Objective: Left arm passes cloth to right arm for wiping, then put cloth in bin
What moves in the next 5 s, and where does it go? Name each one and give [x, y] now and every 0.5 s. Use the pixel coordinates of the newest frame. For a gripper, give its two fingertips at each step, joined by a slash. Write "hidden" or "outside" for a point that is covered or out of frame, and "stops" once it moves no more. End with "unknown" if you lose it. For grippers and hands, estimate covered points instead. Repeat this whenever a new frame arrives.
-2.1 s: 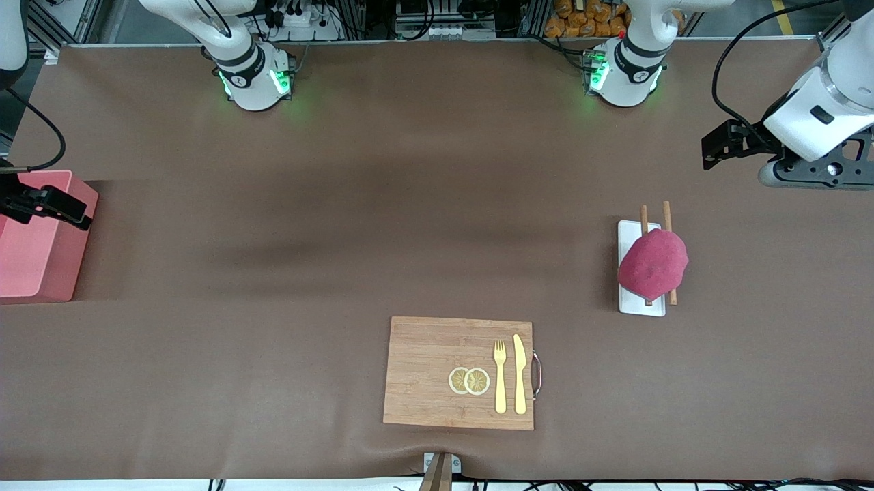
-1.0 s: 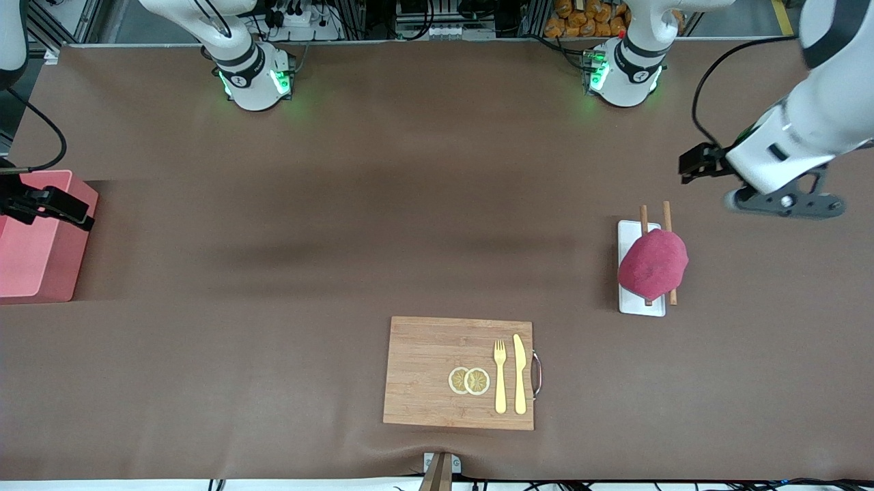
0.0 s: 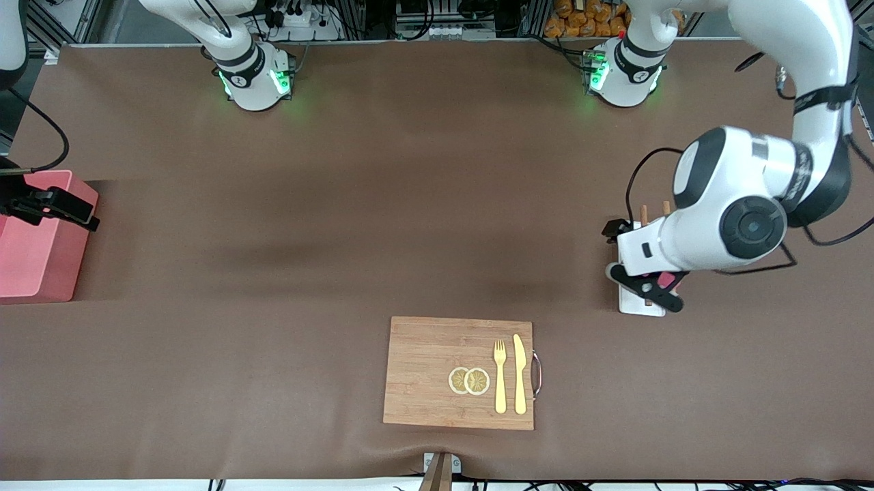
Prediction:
pink cloth: [653, 265] [652, 264] [652, 263] [651, 261] [650, 258] [649, 255] [650, 255] [651, 256] [618, 256] [549, 246] [457, 226]
robot's left gripper: [611, 239]/[651, 262] [604, 268]/[635, 297] [614, 278]/[643, 308] [623, 280]/[652, 309] [629, 280]/[653, 303] [645, 286]/[650, 290] [654, 279]/[655, 279] [661, 274]/[662, 275] [651, 245]/[652, 245] [557, 207]/[559, 207] [455, 175]/[456, 175]
robot's right gripper: [42, 220]/[94, 226] [42, 220]/[94, 226] [42, 220]/[94, 226] [43, 221]/[95, 226] [43, 221]/[94, 227] [43, 222]/[94, 227] [43, 222]/[95, 228] [45, 223]/[96, 228] [47, 223]/[97, 228] [72, 215]/[116, 229] [167, 186]/[192, 217]

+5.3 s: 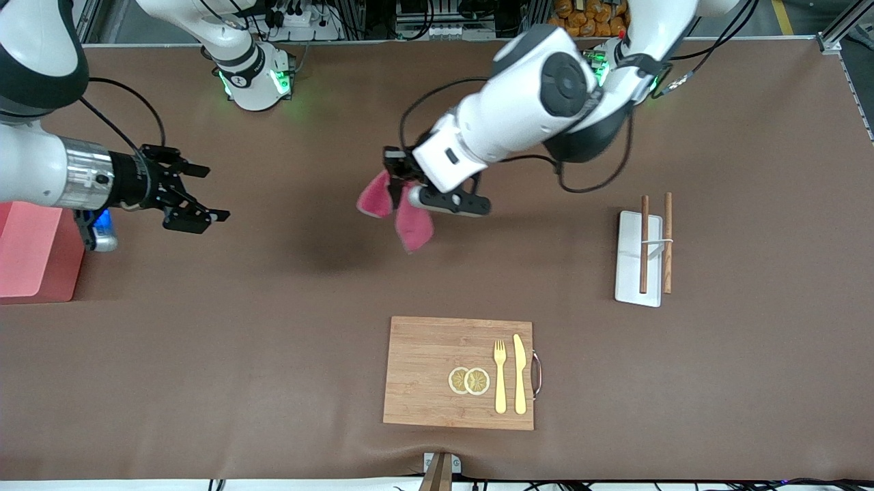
pink cloth: [397, 213] [396, 212] [394, 212] [395, 210] [393, 210] [366, 220] [333, 235] [327, 255] [273, 266] [156, 264] [114, 263]
robot's left gripper: [391, 178]/[392, 178] [366, 177]/[367, 177] [364, 180]/[366, 180] [364, 181]/[366, 181] [364, 181]/[365, 182] [363, 186]/[385, 189] [495, 244]/[540, 237] [619, 218]/[669, 215] [714, 161]/[770, 163] [736, 136]/[800, 138] [739, 135]/[804, 140]
robot's right gripper: [209, 173]/[228, 214] [261, 167]/[276, 211] [317, 169]/[329, 215] [360, 169]/[372, 213] [378, 189]/[381, 201] [356, 200]/[356, 201] [313, 223]/[314, 224] [314, 248]/[314, 248] [256, 259]/[257, 259] [126, 261]/[127, 261] [97, 258]/[98, 258]

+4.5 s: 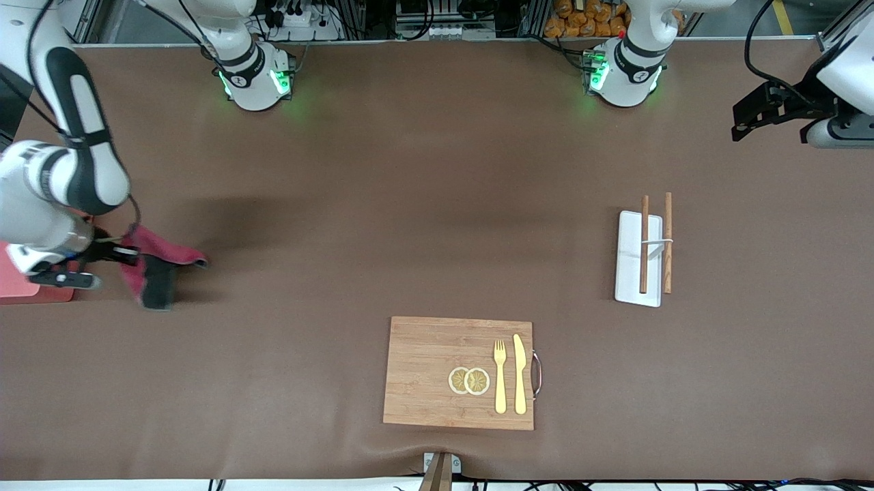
pink cloth: [158, 265] [111, 263] [176, 272] [250, 272] [304, 266] [277, 263] [179, 251] [43, 224] [4, 245] [24, 238] [32, 236]
robot's left gripper: [735, 136]/[798, 138] [740, 135]/[804, 140] [738, 145]/[802, 149] [737, 154]/[801, 156] [734, 166]/[798, 169] stops
robot's right gripper: [132, 261]/[133, 261] [95, 258]/[96, 258] [171, 270]/[172, 270] [255, 269]/[256, 269] [317, 262]/[318, 262] [279, 259]/[279, 259] [162, 244]/[163, 244] [15, 209]/[17, 209] outside outside/[1, 234] outside/[3, 227]

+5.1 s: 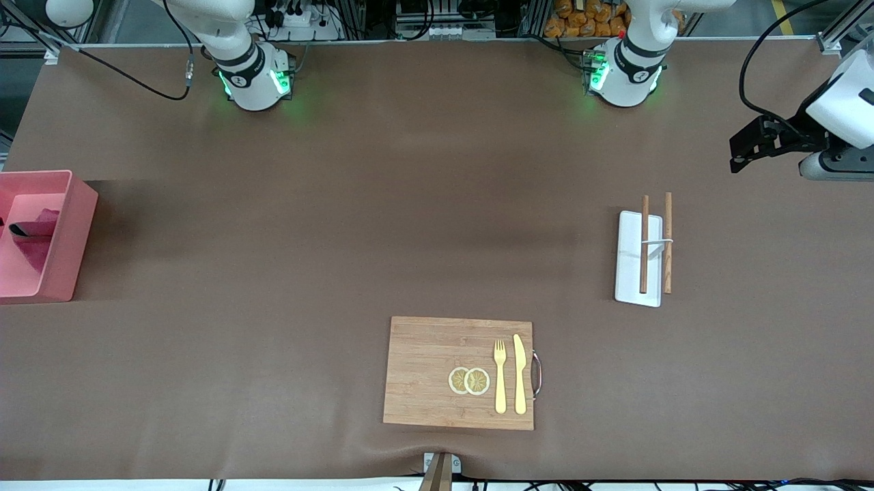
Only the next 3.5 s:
robot's right gripper: outside outside/[31, 220] [76, 242]/[116, 241] [114, 240]/[154, 243] [78, 218]/[123, 219] [80, 218]/[128, 218] [72, 210]/[120, 209] [68, 189]/[119, 190]

